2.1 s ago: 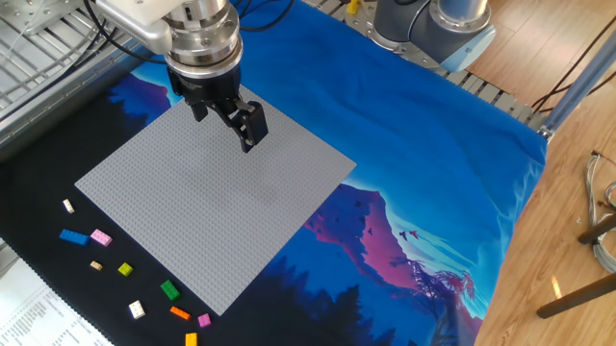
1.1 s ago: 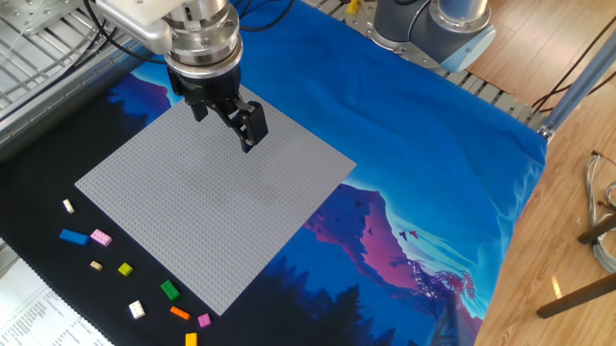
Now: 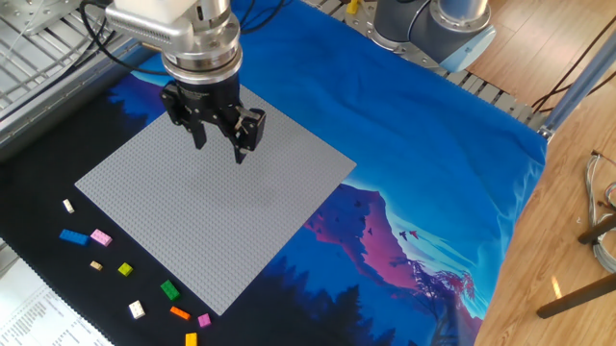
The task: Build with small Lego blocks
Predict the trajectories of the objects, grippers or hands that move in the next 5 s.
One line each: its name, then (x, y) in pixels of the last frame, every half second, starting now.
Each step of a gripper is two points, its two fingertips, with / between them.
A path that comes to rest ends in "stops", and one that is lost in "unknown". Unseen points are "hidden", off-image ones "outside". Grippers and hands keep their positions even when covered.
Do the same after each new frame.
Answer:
gripper: (239, 154)/(202, 142) (228, 153)/(188, 142) (210, 135)/(169, 137) (212, 127)/(174, 134) (215, 123)/(178, 131) (217, 119)/(179, 128) (222, 116)/(178, 124) (236, 120)/(176, 130) (206, 107)/(149, 125) (164, 110)/(110, 132) (144, 122)/(94, 146)

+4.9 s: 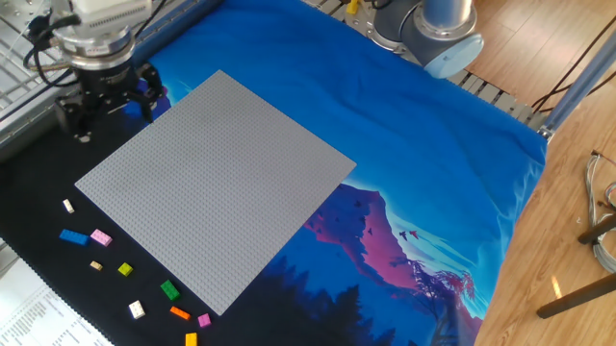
gripper: (146, 120)/(95, 143) (141, 126)/(90, 148) (134, 131)/(88, 150) (113, 135)/(68, 156) (98, 151)/(52, 173) (88, 169)/(45, 189) (86, 174)/(41, 194) (90, 177)/(44, 197) (79, 183)/(43, 200) (86, 189)/(48, 206) (87, 192)/(50, 208)

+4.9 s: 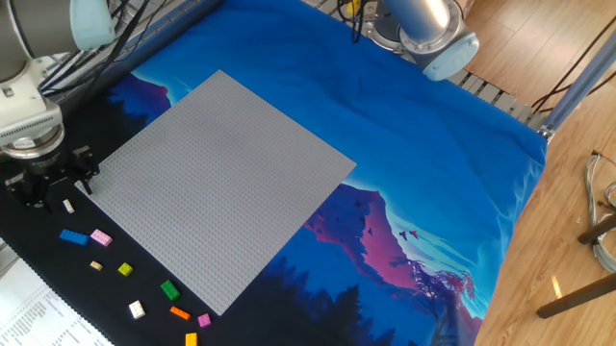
gripper: (87, 192)/(50, 208) (87, 193)/(52, 208) (86, 195)/(58, 206) (82, 194)/(59, 205) (80, 196)/(60, 205) (79, 197)/(63, 205) (76, 200)/(64, 206) (77, 197)/(66, 202) (79, 196)/(67, 201) (78, 199)/(65, 205) (76, 202)/(71, 204)

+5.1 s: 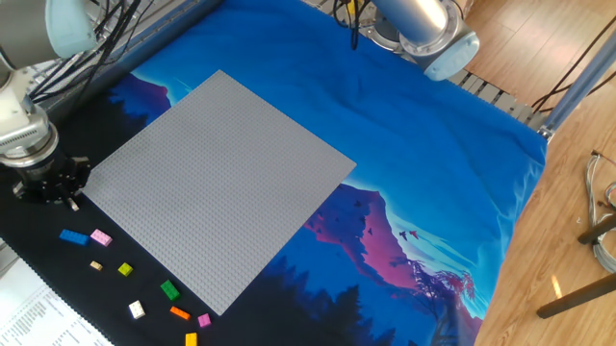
small white Lego brick: (73, 204) (75, 198) (86, 193) (91, 185) (90, 182) (91, 182) stops
gripper: (76, 202)/(71, 204) (79, 196)/(73, 199) (90, 192)/(84, 195) (96, 183)/(88, 187) (94, 179)/(86, 183) (96, 180)/(88, 184) (97, 182)/(90, 187) (97, 182)/(89, 187) (99, 184)/(91, 188) (99, 184)/(91, 189) (103, 182)/(85, 192)

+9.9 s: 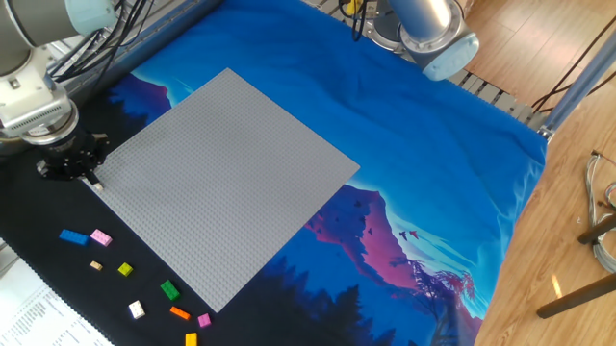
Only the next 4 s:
gripper: (95, 179)/(94, 180) (95, 181)/(94, 182) (95, 180)/(93, 181) (92, 181)/(90, 182) (91, 183)/(89, 183) (101, 168)/(70, 184) (100, 159)/(53, 178) (71, 167)/(62, 169) (74, 164)/(73, 164)

